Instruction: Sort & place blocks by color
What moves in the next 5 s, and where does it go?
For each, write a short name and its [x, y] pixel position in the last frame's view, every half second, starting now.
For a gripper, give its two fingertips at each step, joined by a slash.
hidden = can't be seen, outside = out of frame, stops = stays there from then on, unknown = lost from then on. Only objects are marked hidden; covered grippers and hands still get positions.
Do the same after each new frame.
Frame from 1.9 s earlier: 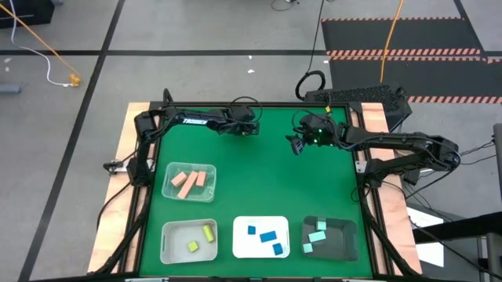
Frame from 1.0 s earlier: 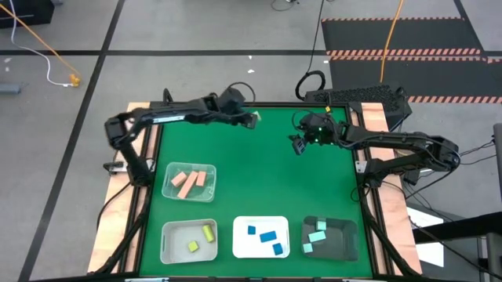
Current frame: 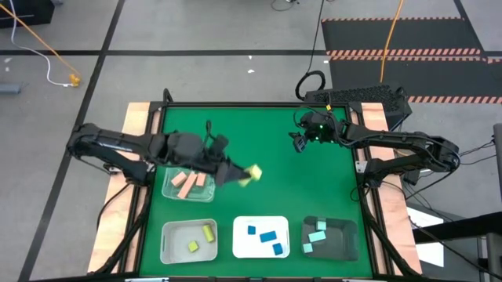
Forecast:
lime green arch block: [250, 175] [205, 234] [200, 238] [194, 241] [192, 246] stops
lime green cube: [193, 246] [193, 246] hidden hidden hidden hidden [185, 233] stops
robot's left gripper: [250, 171]/[251, 174] [198, 232]/[201, 237] [174, 226]/[176, 233] [184, 232]/[186, 239] [194, 239]/[194, 247] [195, 238]/[195, 249] [196, 196]/[192, 210] [183, 160]/[182, 174] [183, 161]/[183, 174] [194, 186]/[190, 198] [199, 183]/[195, 195]
robot's right gripper: [287, 131]/[294, 124] [287, 131]/[294, 125] [287, 130]/[294, 126] [276, 138]/[282, 131] [285, 138]/[288, 130] [300, 136]/[303, 126] [307, 143]/[308, 134] [308, 148]/[308, 140] [306, 151]/[307, 144] stops

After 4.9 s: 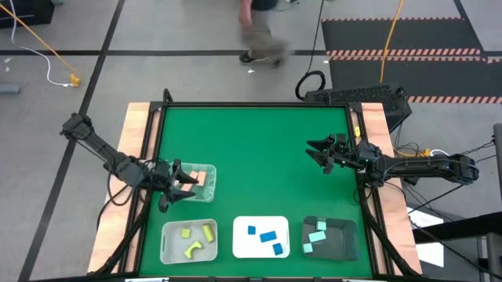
robot's left gripper: [199, 183]/[195, 195] [201, 175]/[198, 186] [202, 160]/[202, 170] [194, 131]/[199, 139] [187, 123]/[195, 129] [188, 123]/[195, 129] [181, 117]/[188, 122] [161, 105]/[169, 108] [149, 102]/[157, 103] stops
robot's right gripper: [306, 151]/[307, 144] [306, 151]/[307, 144] [309, 149]/[309, 142] [323, 141]/[322, 133] [340, 123]/[340, 116] [352, 112]/[353, 107] [354, 109]/[357, 104] [361, 104]/[365, 100] [370, 99]/[375, 97] stops

